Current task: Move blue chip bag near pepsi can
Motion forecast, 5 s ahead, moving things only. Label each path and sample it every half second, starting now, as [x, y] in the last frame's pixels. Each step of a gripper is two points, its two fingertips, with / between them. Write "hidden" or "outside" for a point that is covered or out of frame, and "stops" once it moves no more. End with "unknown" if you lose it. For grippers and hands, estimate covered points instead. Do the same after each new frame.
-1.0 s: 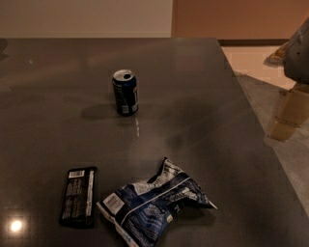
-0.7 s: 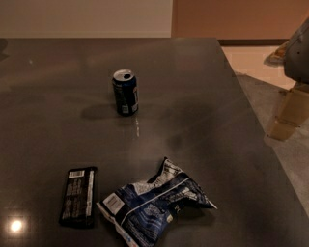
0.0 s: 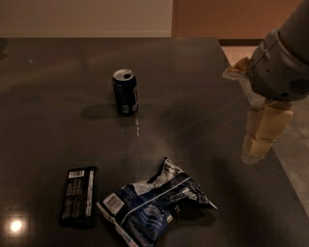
blue chip bag: [154, 203] [154, 203] [154, 203] [154, 203] [154, 203] [154, 202] [153, 202] [154, 174] [150, 141] [144, 127] [145, 119]
robot gripper: [223, 75]/[248, 161] [188, 99]/[225, 186] [168, 119]/[213, 205] [159, 136]/[207, 217] [156, 149]/[202, 224] [157, 164]/[194, 221] [163, 179]/[179, 199] [167, 160]/[178, 174] [163, 129]/[170, 142] [157, 116]/[165, 127] [156, 109]/[164, 119]

